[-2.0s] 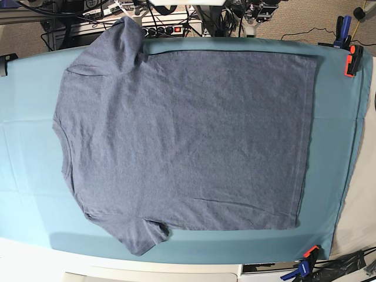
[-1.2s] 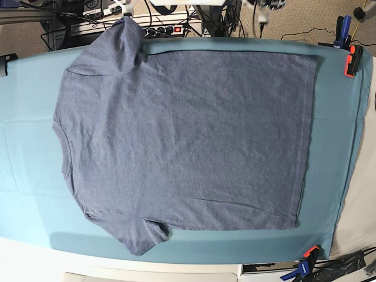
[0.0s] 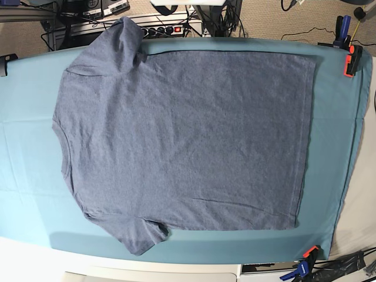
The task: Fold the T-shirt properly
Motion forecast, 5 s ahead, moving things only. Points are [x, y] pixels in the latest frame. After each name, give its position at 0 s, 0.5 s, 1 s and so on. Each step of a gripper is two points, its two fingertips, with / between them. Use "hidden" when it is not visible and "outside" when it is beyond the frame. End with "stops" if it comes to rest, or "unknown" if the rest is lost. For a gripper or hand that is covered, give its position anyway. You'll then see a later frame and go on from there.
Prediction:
robot's left gripper: outside [324, 16]/[317, 7] [314, 36]/[308, 27] [317, 61]/[312, 51] [315, 63]/[309, 53] stops
robot's right gripper: outside [78, 2]/[72, 7] [61, 29]/[56, 33] [59, 58]/[55, 61] [52, 69]/[48, 72] [61, 57]/[59, 62] [75, 45]/[74, 53] [63, 57]/[60, 67] [54, 58]/[51, 69] [61, 57]/[59, 68] [69, 61]/[68, 71]

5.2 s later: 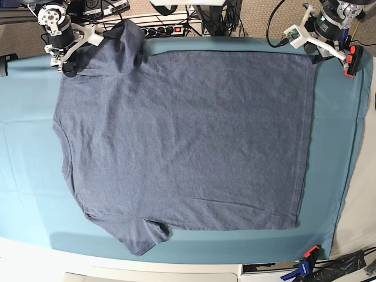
robot's left gripper: [315, 64]/[309, 54] [315, 64]/[309, 54] [315, 64]/[309, 54] [315, 64]/[309, 54] [316, 63]/[310, 53] [319, 63]/[315, 51] [315, 55]/[310, 44] [310, 59]/[308, 49] [315, 67]/[312, 57] [311, 63]/[307, 53] [313, 67]/[310, 57]
robot's right gripper: [73, 60]/[72, 70] [76, 59]/[75, 68] [88, 56]/[87, 67] [91, 57]/[91, 58] [88, 76]/[88, 77] [89, 77]/[89, 77] [89, 77]/[89, 78] [89, 78]/[89, 79] [89, 80]/[89, 80] stops

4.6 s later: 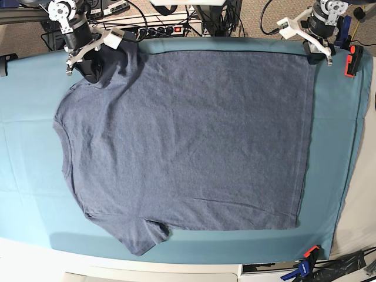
blue-grey T-shirt: [180, 139] [180, 139] [180, 140] [180, 141] [179, 141] [180, 137] [181, 132] [182, 126] [182, 118] [181, 115] [180, 119]
robot's left gripper: [311, 63]/[308, 53] [313, 67]/[310, 57] [311, 63]/[311, 62] [315, 73]/[315, 72] [320, 72]/[320, 71] [317, 63]/[317, 61] [319, 54]/[318, 53] [317, 45]/[317, 44] [317, 34]/[317, 33] [315, 33]/[315, 31] [312, 56]/[312, 54]
robot's right gripper: [89, 81]/[89, 82] [89, 83]/[88, 83] [89, 83]/[88, 83] [76, 91]/[75, 92] [75, 77]/[75, 78] [76, 62]/[75, 62] [74, 51]/[74, 52] [73, 41]/[73, 42] [75, 26]/[75, 26] [75, 26]/[75, 27] [78, 59]/[78, 60]

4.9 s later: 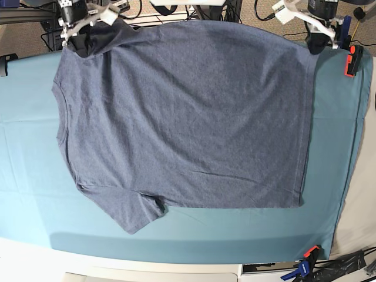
blue-grey T-shirt: [180, 118] [180, 124] [179, 131] [179, 135] [180, 137] stops
robot's left gripper: [314, 52]/[313, 50] [312, 72]/[311, 71] [326, 93]/[326, 92] [328, 92]/[327, 91] [328, 93]/[327, 91] [324, 90]/[323, 89] [322, 92]/[322, 90] [323, 100]/[322, 98] [323, 100]/[322, 98] [326, 105]/[318, 94] [326, 105]/[318, 93]
robot's right gripper: [76, 54]/[76, 54] [80, 86]/[80, 86] [80, 94]/[80, 95] [83, 98]/[82, 98] [82, 102]/[82, 103] [85, 113]/[85, 113] [86, 113]/[85, 113] [86, 113]/[86, 113] [86, 113]/[86, 113] [86, 113]/[85, 113] [89, 108]/[84, 116]

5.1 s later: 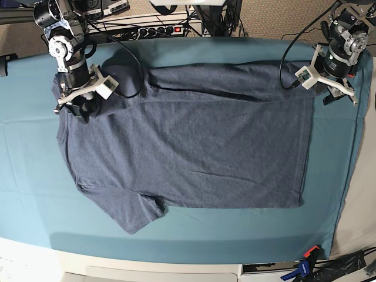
robot's left gripper: [326, 105]/[318, 93] [326, 105]/[318, 93] [326, 105]/[318, 93] [326, 105]/[318, 93] [326, 106]/[318, 95] [308, 72]/[301, 59] [306, 72]/[298, 57] [304, 73]/[296, 58] [304, 73]/[297, 58] [313, 73]/[307, 59] [322, 74]/[315, 57]
robot's right gripper: [87, 112]/[81, 119] [81, 132]/[73, 138] [79, 128]/[72, 135] [76, 125]/[68, 131] [68, 123]/[60, 130] [74, 62]/[69, 71] [54, 74]/[46, 86] [45, 68]/[36, 82] [58, 78]/[52, 93] [56, 82]/[56, 83] [56, 87]/[55, 88]

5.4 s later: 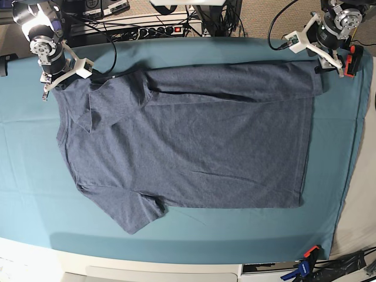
blue-grey T-shirt: [182, 139] [182, 139] [182, 140] [182, 140] [182, 140] [181, 139] [179, 136] [177, 132] [177, 129] [177, 127] [177, 126]
robot's left gripper: [318, 73]/[311, 57] [318, 75]/[310, 59] [310, 83]/[305, 68] [309, 74]/[307, 70] [309, 78]/[309, 77] [309, 74]/[309, 72] [309, 68]/[309, 67] [314, 69]/[313, 67] [313, 60]/[313, 59] stops
robot's right gripper: [55, 88]/[55, 89] [55, 88]/[55, 89] [54, 88]/[54, 89] [54, 88]/[54, 89] [53, 88]/[52, 88] [51, 86]/[51, 86] [53, 76]/[52, 77] [37, 70]/[37, 70] [38, 64]/[38, 64] [39, 62]/[39, 62] [44, 55]/[43, 56]

